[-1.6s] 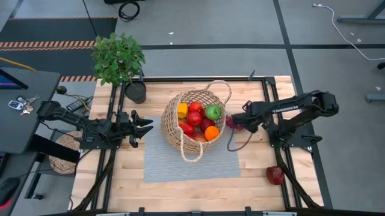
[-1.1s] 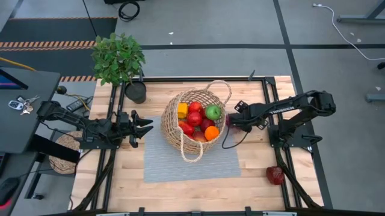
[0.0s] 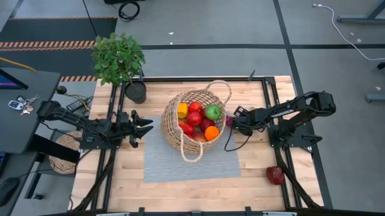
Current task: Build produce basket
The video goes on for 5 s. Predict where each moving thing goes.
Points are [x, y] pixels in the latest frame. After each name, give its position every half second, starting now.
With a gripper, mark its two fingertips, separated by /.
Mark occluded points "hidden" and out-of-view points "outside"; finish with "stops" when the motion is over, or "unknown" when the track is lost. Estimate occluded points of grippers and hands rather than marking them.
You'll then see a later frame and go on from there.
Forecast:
green cucumber: hidden hidden [236, 118] [224, 116] [213, 113] [210, 114] [212, 117] [214, 120] [209, 123] [206, 124] [204, 125]
robot's right gripper: [250, 119]/[244, 115] [246, 116]/[241, 113] [238, 133]/[234, 128] [217, 137]/[216, 129] [203, 120]/[203, 111] [203, 118]/[202, 110] [211, 125]/[206, 121] [214, 123]/[209, 123] [208, 126]/[204, 125] [207, 126]/[202, 119] [207, 124]/[201, 110]

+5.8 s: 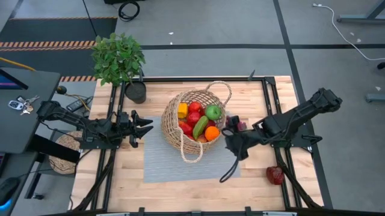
dark red apple: [275, 175] [275, 175] [275, 175] [275, 175] [275, 175] [275, 175] hidden [234, 164] [220, 148] [214, 133] [212, 127]
robot's right gripper: [226, 147]/[221, 131] [255, 156]/[257, 141] [267, 170]/[276, 158] [275, 182]/[285, 170] [270, 178]/[277, 165] [271, 177]/[276, 164] [258, 177]/[261, 163] [237, 176]/[237, 159] [224, 155]/[223, 139] [220, 136]/[213, 128] [219, 127]/[208, 126]

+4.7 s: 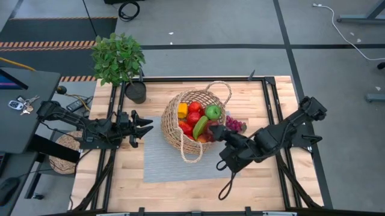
dark red apple: [212, 130] [211, 125] [200, 120] [193, 116] [189, 123] [187, 127] stops
robot's right gripper: [219, 132]/[210, 127] [219, 125]/[207, 125] [207, 121]/[197, 114] [198, 120]/[192, 108] [202, 116]/[197, 102] [217, 125]/[213, 108] [233, 130]/[232, 115] [233, 124]/[233, 111] [231, 129]/[232, 116] [232, 128]/[232, 116] [234, 126]/[234, 119]

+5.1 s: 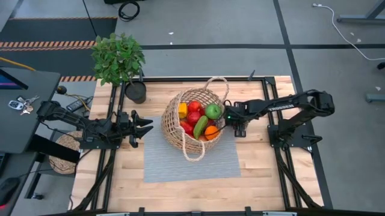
purple grape bunch: hidden hidden [235, 119] [235, 122] [231, 115] [227, 125] [222, 129] [210, 127] [206, 132] [203, 136] [203, 137]
robot's right gripper: [234, 125]/[234, 119] [236, 123]/[236, 117] [235, 124]/[235, 118] [236, 130]/[234, 122] [231, 120]/[233, 111] [226, 132]/[228, 126] [223, 137]/[225, 131] [208, 131]/[209, 124] [207, 137]/[206, 129] [214, 136]/[214, 121] [234, 144]/[232, 128]

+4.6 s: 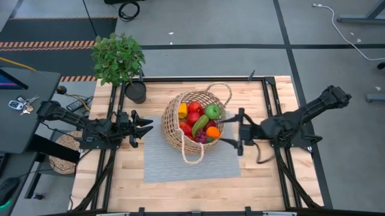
robot's right gripper: [217, 138]/[218, 122] [236, 146]/[234, 130] [245, 144]/[240, 130] [244, 143]/[239, 130] [241, 141]/[240, 126] stops

